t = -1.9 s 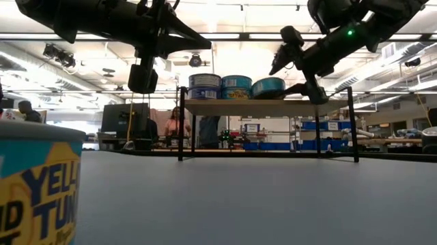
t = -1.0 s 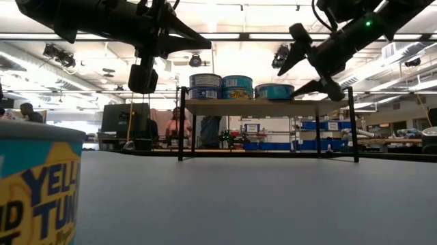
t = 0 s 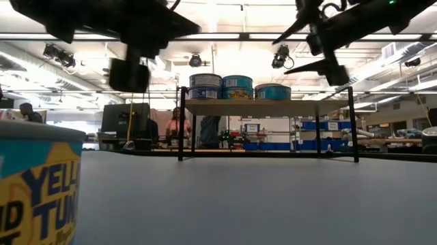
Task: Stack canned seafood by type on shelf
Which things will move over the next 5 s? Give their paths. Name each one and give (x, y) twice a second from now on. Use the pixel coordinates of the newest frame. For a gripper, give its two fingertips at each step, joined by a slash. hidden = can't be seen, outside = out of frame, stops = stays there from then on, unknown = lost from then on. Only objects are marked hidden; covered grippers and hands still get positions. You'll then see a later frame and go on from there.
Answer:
teal and yellow tuna can: (33, 186) (33, 186) (33, 186) (77, 188) (121, 190) (193, 184) (284, 170) (284, 170) (284, 170) (284, 165) (283, 161)
robot's left gripper: (199, 28)/(200, 27) outside outside outside outside (168, 161)/(168, 161) (214, 112)/(214, 112) (219, 76)/(219, 76) (279, 116)/(279, 116) (284, 143)/(284, 143) (288, 60)/(288, 60)
robot's right gripper: (272, 44)/(284, 72) (316, 78)/(326, 103) (316, 119)/(317, 121) (325, 132)/(325, 132) (318, 134)/(318, 134) (312, 132)/(312, 132) (297, 71)/(297, 71) (310, 64)/(310, 65) (315, 69)/(315, 70) (315, 66)/(315, 67) (337, 35)/(338, 36)

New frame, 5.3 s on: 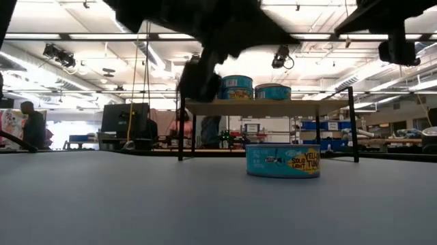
teal and yellow tuna can: (283, 161) (283, 161) (283, 161) (281, 158) (279, 154) (277, 151) (277, 151) (274, 150) (271, 150) (264, 122) (263, 81)
robot's left gripper: (300, 42)/(300, 42) (262, 88)/(262, 88) (253, 121)/(253, 121) (257, 140)/(257, 140) (245, 154)/(245, 154) (243, 157)/(243, 157) (242, 158)/(242, 158) (242, 158)/(242, 158) (243, 157)/(243, 157) (258, 97)/(259, 95) (232, 10)/(233, 8)
robot's right gripper: (337, 31)/(338, 32) (341, 54)/(341, 54) (340, 67)/(340, 67) (340, 66)/(340, 66) (346, 60)/(346, 63) (349, 69)/(350, 98) (318, 98)/(329, 139) (285, 114)/(302, 161) (287, 141)/(294, 156) (283, 133)/(290, 149) (271, 63)/(274, 77)

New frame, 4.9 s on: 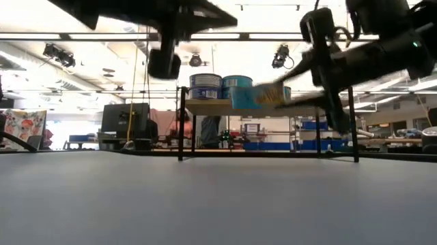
teal and yellow tuna can: (257, 96) (276, 49) (279, 63) (277, 72) (274, 74) (270, 76) (269, 77) (269, 76) (269, 76) stops
robot's left gripper: (237, 25)/(238, 23) (227, 17)/(228, 15) (225, 25)/(226, 23) (225, 25)/(226, 24) (225, 28)/(225, 26) (224, 29)/(225, 27) (224, 29)/(225, 27) (224, 29)/(225, 27) (224, 28)/(225, 26) (224, 23)/(224, 21) (223, 23)/(224, 21)
robot's right gripper: (271, 88)/(275, 102) (286, 43)/(288, 54) (287, 58)/(289, 68) (284, 66)/(287, 76) (280, 74)/(283, 83) (277, 70)/(281, 82) (276, 56)/(279, 75) (275, 65)/(280, 80) (274, 62)/(279, 78) (275, 65)/(280, 81) (276, 66)/(281, 81)

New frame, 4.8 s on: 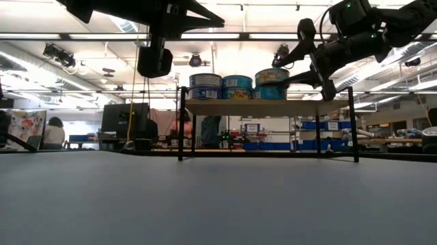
robot's left gripper: (223, 23)/(224, 21) (223, 23)/(224, 21) (225, 30)/(225, 28) outside outside outside outside outside (114, 22)/(113, 21) (115, 63)/(114, 62) (111, 50)/(110, 49)
robot's right gripper: (276, 66)/(281, 81) (276, 65)/(280, 79) (276, 23)/(275, 43) outside outside outside outside outside outside/(373, 19) (392, 27)/(365, 47) (372, 36)/(352, 53)

